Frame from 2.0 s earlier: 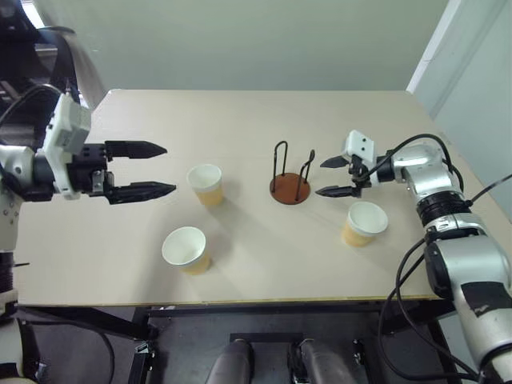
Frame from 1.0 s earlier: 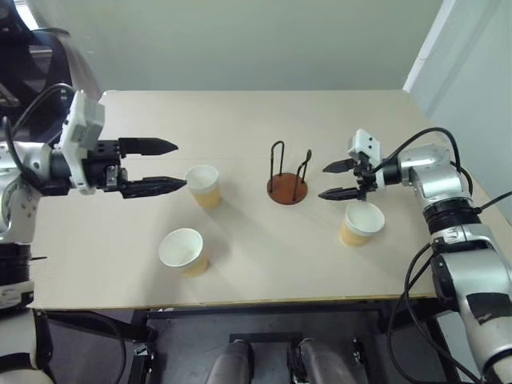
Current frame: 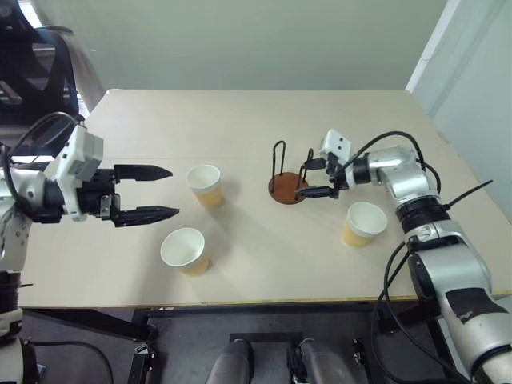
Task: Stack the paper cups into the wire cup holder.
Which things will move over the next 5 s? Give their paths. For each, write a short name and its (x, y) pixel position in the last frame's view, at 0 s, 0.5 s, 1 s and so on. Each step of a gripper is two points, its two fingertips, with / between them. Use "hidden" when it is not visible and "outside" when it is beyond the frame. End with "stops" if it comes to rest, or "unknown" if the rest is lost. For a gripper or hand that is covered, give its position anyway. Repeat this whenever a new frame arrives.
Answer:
wire cup holder with round wooden base: (290, 177) (289, 177) (286, 181) (286, 190) (284, 200) (282, 211) stops
left gripper: (173, 174)/(179, 210) (173, 175)/(179, 211) (171, 176)/(177, 211) (169, 177)/(175, 213) (169, 178)/(174, 214) (169, 180)/(174, 215) (171, 182)/(175, 217) (174, 178)/(178, 214) (186, 171)/(188, 207) (198, 171)/(198, 206) (202, 176)/(201, 211)
right gripper: (300, 166)/(295, 192) (295, 172)/(293, 181) (292, 179)/(292, 183) (295, 187)/(294, 190) (293, 196)/(293, 199) (292, 206)/(292, 209) (290, 205)/(293, 215) (300, 191)/(305, 213) (330, 180)/(335, 208) (359, 195)/(367, 225) (363, 209)/(373, 238)

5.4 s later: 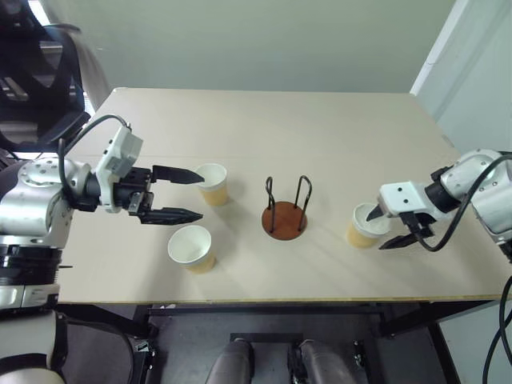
yellow and white paper cup: (369, 225) (367, 224) (359, 201) (334, 153) (313, 139) (297, 157) (298, 164) (284, 196) (281, 204) stops
left gripper: (205, 180)/(203, 216) (200, 172)/(200, 208) (195, 156)/(195, 193) (196, 154)/(195, 191) (196, 156)/(195, 192) (197, 159)/(195, 195) (194, 161)/(193, 197) (192, 160)/(192, 196) (188, 154)/(192, 187) (176, 156)/(180, 190) (178, 163)/(176, 199)
right gripper: (366, 220)/(378, 248) (369, 229)/(370, 239) (363, 208)/(361, 215) (340, 161)/(337, 170) (321, 146)/(317, 157) (306, 162)/(303, 173) (305, 170)/(303, 180) (297, 180)/(305, 198) (288, 145)/(295, 180) (296, 113)/(297, 153) (311, 110)/(312, 150)

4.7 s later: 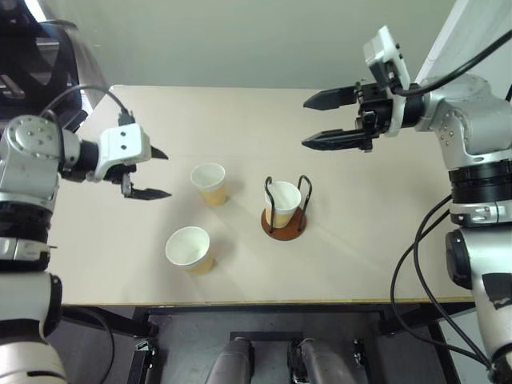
yellow and white paper cup: (282, 204) (282, 204) (282, 204) (282, 204) (282, 204) (283, 204) (284, 204) (286, 204) (288, 204) (293, 204) (293, 204)
yellow and white paper cup: (209, 184) (209, 184) (209, 184) (209, 184) (210, 184) (202, 186) (198, 177) (225, 134) (262, 129) (291, 132) (293, 146)
yellow and white paper cup: (190, 250) (190, 250) (190, 250) (190, 250) (191, 250) (191, 250) (192, 249) (193, 249) (194, 250) (200, 248) (200, 248)
left gripper: (169, 158)/(171, 194) (185, 166)/(179, 202) (190, 158)/(180, 194) (200, 171)/(188, 205) (210, 174)/(198, 206) (202, 187)/(195, 204) (198, 188)/(195, 191) (224, 146)/(222, 150) (259, 143)/(258, 147) (287, 146)/(287, 150) (289, 158)/(288, 163)
right gripper: (303, 105)/(302, 143) (316, 114)/(318, 154) (318, 122)/(322, 162) (321, 124)/(325, 163) (320, 124)/(325, 164) (323, 134)/(328, 172) (328, 146)/(334, 182) (336, 156)/(346, 194) (338, 160)/(348, 197) (342, 157)/(352, 194) (343, 156)/(353, 193)

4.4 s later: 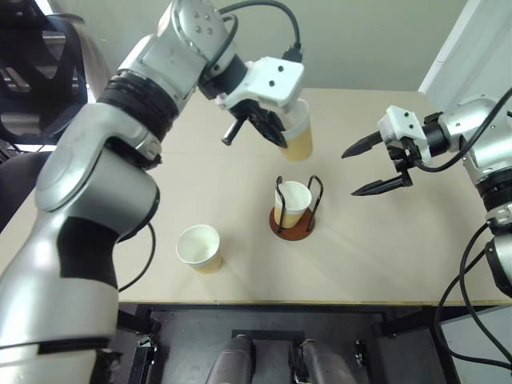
wire cup holder with round wooden base: (294, 212) (294, 212) (294, 212) (294, 212) (293, 212) (292, 211) (289, 210) (285, 209) stops
yellow and white paper cup: (293, 204) (293, 204) (293, 204) (293, 204) (292, 204) (291, 204) (288, 204) (284, 202) stops
yellow and white paper cup: (291, 129) (293, 143) (294, 157) (293, 170) (293, 184) (292, 198) (289, 198) (284, 196) stops
left gripper: (287, 143)/(286, 147) (289, 156)/(287, 160) (290, 169)/(288, 173) (291, 173)/(286, 183) (294, 166)/(280, 187) (297, 159)/(274, 192) (232, 198)/(198, 236) (209, 235)/(174, 278) (187, 242)/(153, 282) (190, 246)/(157, 282) (186, 262)/(158, 292)
right gripper: (342, 157)/(351, 194) (343, 156)/(353, 193) (344, 156)/(355, 193) (345, 156)/(355, 193) (345, 156)/(355, 193) (345, 156)/(355, 193) (338, 162)/(350, 199) (332, 162)/(346, 201) (331, 158)/(344, 196) stops

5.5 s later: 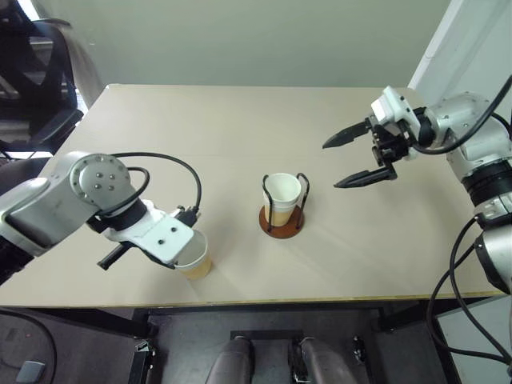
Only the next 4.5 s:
yellow and white paper cup: (282, 203) (282, 203) (284, 203) (286, 204) (288, 204) (289, 204) (289, 204) stops
yellow and white paper cup: (282, 197) (282, 197) (284, 197) (286, 197) (288, 198) (289, 198) (289, 198) (291, 198) stops
yellow and white paper cup: (188, 254) (207, 219) (227, 189) (250, 162) (273, 136) (284, 148) (289, 163) (292, 179) (294, 193) (294, 193)
left gripper: (178, 265)/(174, 269) (200, 228)/(198, 232) (221, 196)/(219, 201) (244, 169)/(242, 174) (267, 142)/(266, 147) (277, 153)/(275, 158) (282, 167)/(280, 172) (285, 170)/(278, 180) (289, 152)/(272, 178) (294, 133)/(274, 171)
right gripper: (322, 147)/(334, 186) (323, 137)/(336, 177) (326, 137)/(338, 177) (329, 138)/(341, 177) (332, 138)/(344, 178) stops

